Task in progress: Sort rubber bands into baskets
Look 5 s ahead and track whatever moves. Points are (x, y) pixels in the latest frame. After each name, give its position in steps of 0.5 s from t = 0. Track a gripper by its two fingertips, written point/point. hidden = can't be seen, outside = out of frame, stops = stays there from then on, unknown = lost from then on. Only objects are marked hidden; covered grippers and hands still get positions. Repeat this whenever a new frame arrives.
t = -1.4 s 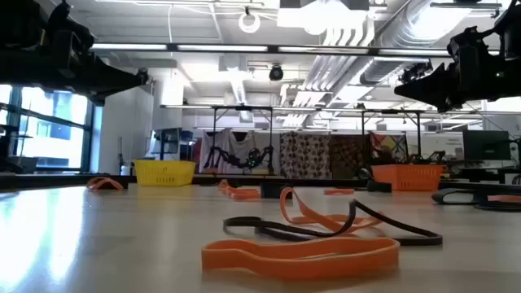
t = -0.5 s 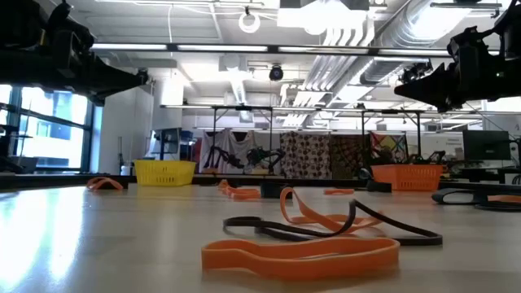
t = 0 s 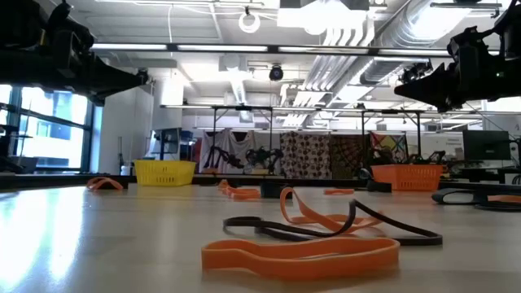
robot's left gripper: (142, 82)/(142, 82) (142, 80)/(142, 80) (142, 74)/(142, 74) (141, 76)/(141, 76) (149, 85)/(149, 84) (161, 115)/(161, 115) (169, 116)/(169, 116) (172, 109)/(172, 109) (164, 120)/(164, 120) (181, 127)/(181, 127) (216, 140)/(216, 140)

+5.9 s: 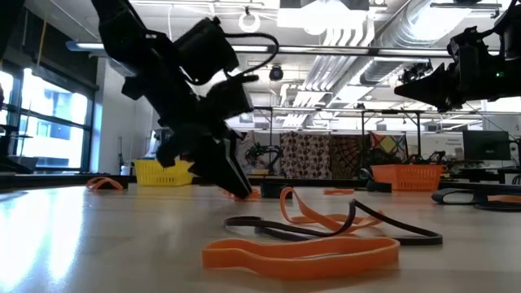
orange rubber band: (245, 195) (245, 195) (247, 178) (265, 148) (299, 109) (323, 90) (330, 93) (326, 95) (322, 97) (325, 97) (337, 95)
robot's left gripper: (250, 195)/(247, 198) (248, 200)/(248, 201) (247, 174)/(247, 174) (272, 125)/(272, 125) (317, 79)/(317, 79) (329, 72)/(329, 72) (339, 65)/(339, 65) (334, 79)/(334, 79) stops
robot's right gripper: (396, 92)/(396, 92) (396, 92)/(396, 92) (396, 92)/(396, 92) (396, 92)/(396, 92) (396, 92)/(396, 92) (396, 92)/(396, 92) (396, 76)/(396, 76) (390, 84)/(390, 85) (378, 76)/(372, 82) (341, 78)/(338, 80) (331, 88)/(331, 88)

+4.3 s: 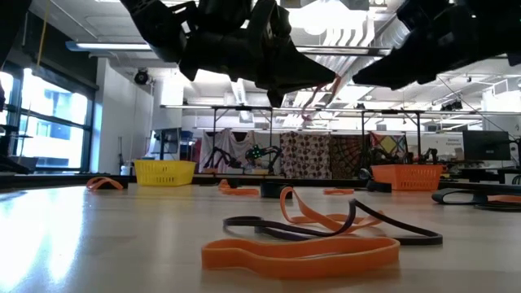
orange rubber band: (320, 98) (332, 96) (344, 94) (385, 79) hidden hidden hidden hidden hidden hidden hidden
robot's left gripper: (333, 77)/(333, 77) (333, 77)/(333, 77) (327, 79)/(327, 77) (319, 81)/(319, 75) (314, 86)/(313, 80) (314, 82)/(313, 76) (313, 83)/(312, 77) (313, 83)/(312, 77) (313, 83)/(312, 77) (302, 77)/(301, 72) (293, 67)/(292, 65)
robot's right gripper: (356, 75)/(352, 79) (331, 87)/(329, 88) (339, 83)/(339, 83) (386, 71)/(386, 71) outside outside outside outside outside outside outside

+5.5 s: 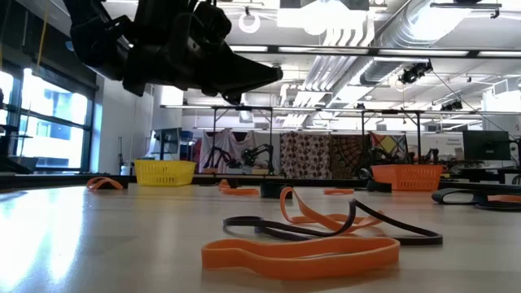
orange rubber band: hidden hidden hidden hidden hidden hidden hidden hidden hidden (353, 155) (373, 158)
robot's left gripper: (277, 76)/(277, 75) (277, 77)/(277, 76) (277, 78)/(277, 77) (278, 81)/(278, 80) (278, 80)/(278, 79) (277, 83)/(277, 82) (275, 92)/(275, 91) stops
robot's right gripper: outside outside outside outside outside (417, 110)/(417, 110) (343, 110)/(343, 110) (333, 161)/(333, 161) (329, 131)/(329, 131) (349, 140)/(349, 140) (362, 146)/(362, 146)

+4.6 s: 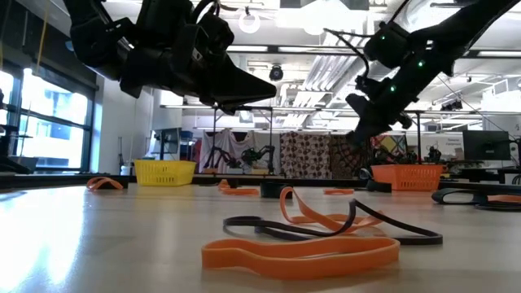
orange rubber band: (361, 158) (376, 158) (390, 159) (395, 162) (394, 166) hidden hidden hidden hidden hidden hidden
robot's left gripper: (275, 92)/(275, 91) (276, 95)/(276, 94) (276, 95)/(276, 94) (276, 95)/(276, 94) (276, 95)/(276, 94) (276, 95)/(276, 94) (276, 95)/(276, 94) (276, 94)/(276, 94) (276, 95)/(276, 94) (276, 95)/(276, 95) (274, 103)/(273, 103)
robot's right gripper: (354, 143)/(354, 143) (365, 147)/(365, 147) (390, 140)/(390, 140) (400, 148)/(400, 148) (396, 161)/(396, 161) (400, 181)/(400, 181) (400, 182)/(408, 180) (396, 146)/(401, 145) (369, 107)/(369, 107) (334, 103)/(334, 103) (326, 98)/(326, 98)

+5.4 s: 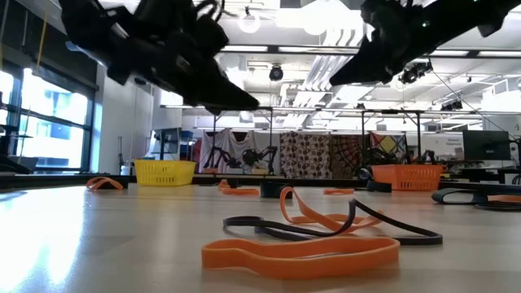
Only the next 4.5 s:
robot's left gripper: (254, 105)/(254, 104) (161, 95)/(160, 94) (65, 126)/(64, 125) (20, 154)/(18, 153) outside outside outside outside outside outside

